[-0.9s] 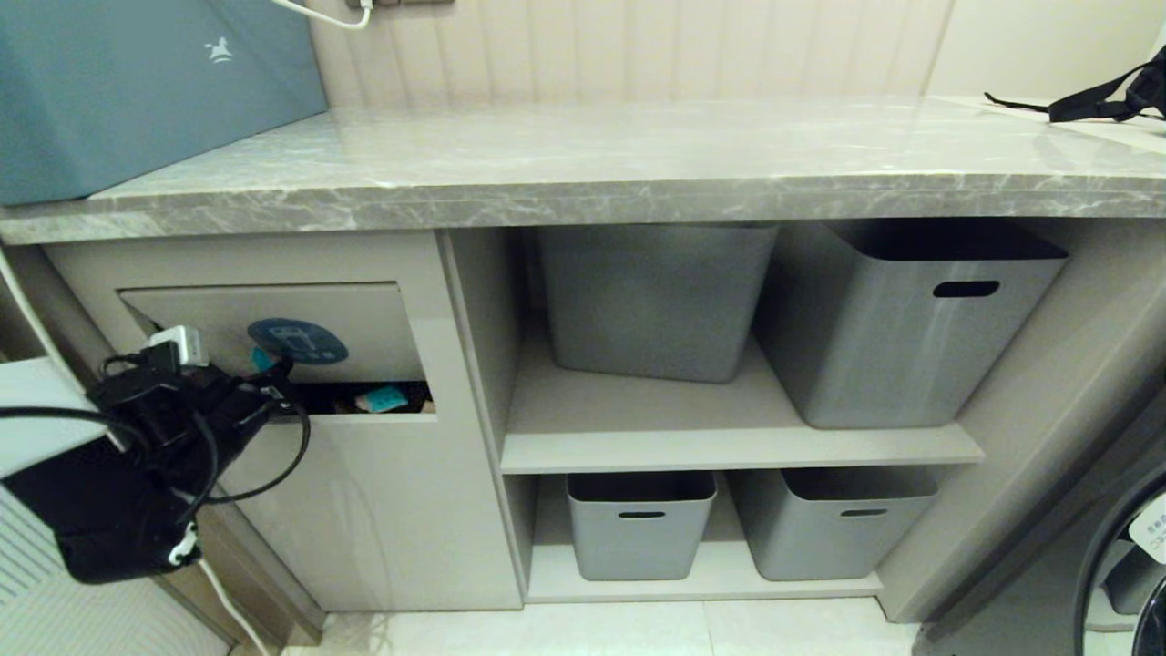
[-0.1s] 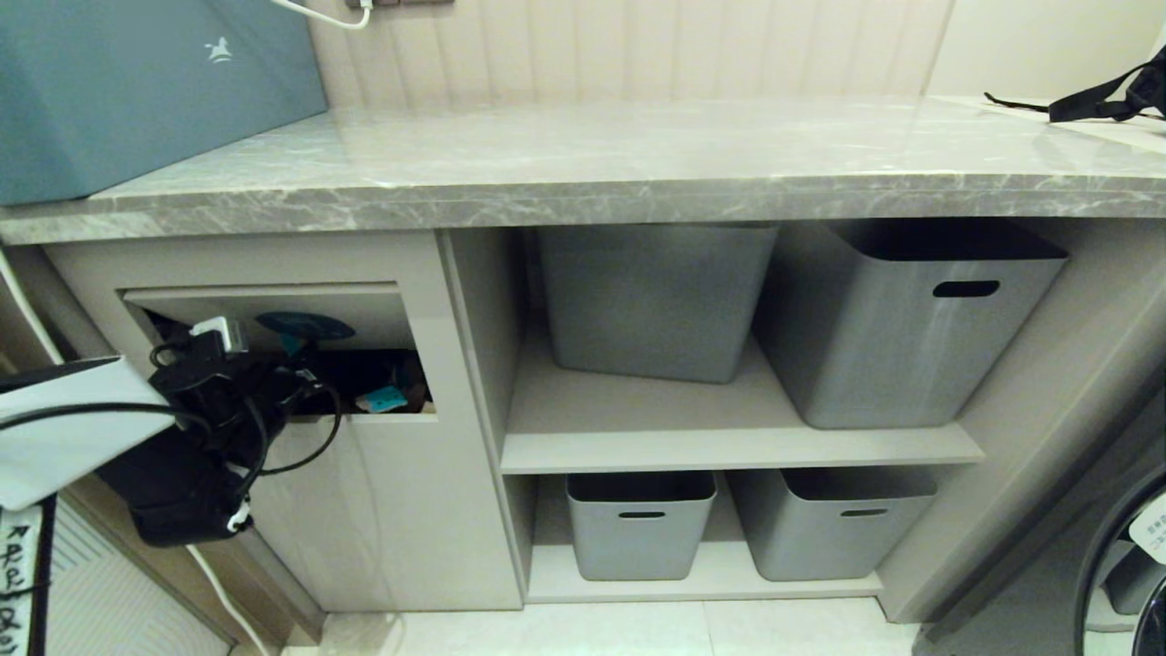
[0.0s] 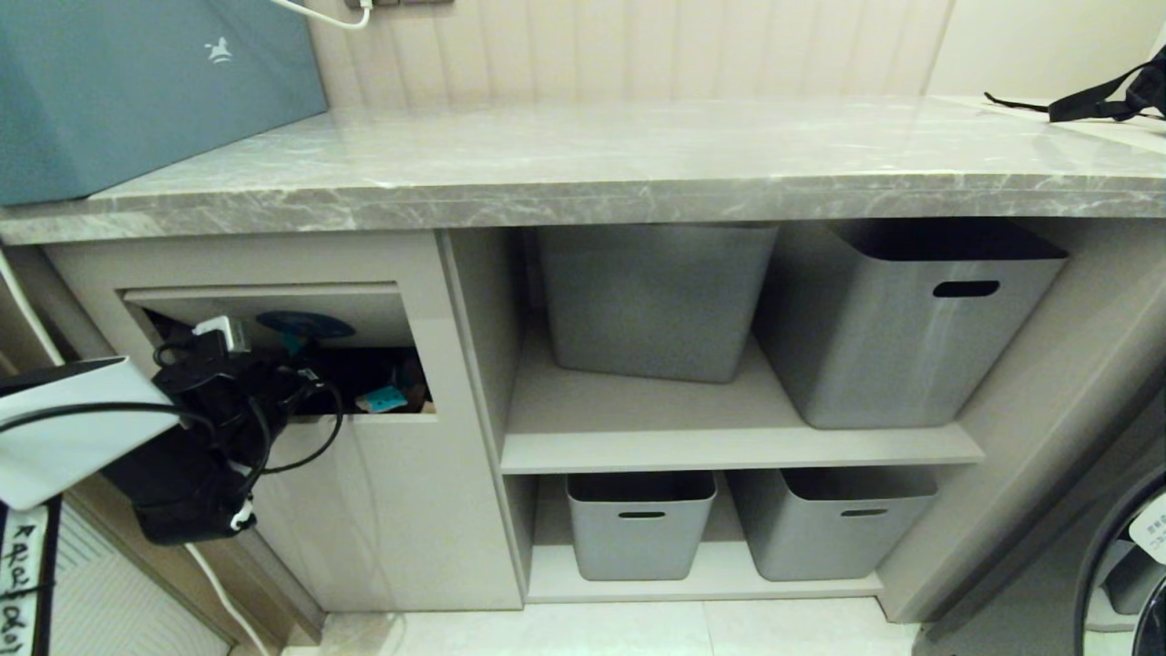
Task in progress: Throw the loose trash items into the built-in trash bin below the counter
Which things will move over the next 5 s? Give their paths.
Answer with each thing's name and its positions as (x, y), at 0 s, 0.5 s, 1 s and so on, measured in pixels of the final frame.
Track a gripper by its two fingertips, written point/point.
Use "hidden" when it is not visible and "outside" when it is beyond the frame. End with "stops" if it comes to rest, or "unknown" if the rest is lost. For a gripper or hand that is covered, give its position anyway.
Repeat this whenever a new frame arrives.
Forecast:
beige trash bin flap with blue label: (288, 317) (290, 314) (288, 326) (284, 344) stops
robot's left gripper: (314, 342)/(316, 341) (309, 343)/(342, 335) (288, 372)/(340, 357) (216, 385)/(288, 361) (138, 394)/(234, 382) (34, 506)/(120, 528) outside outside outside stops

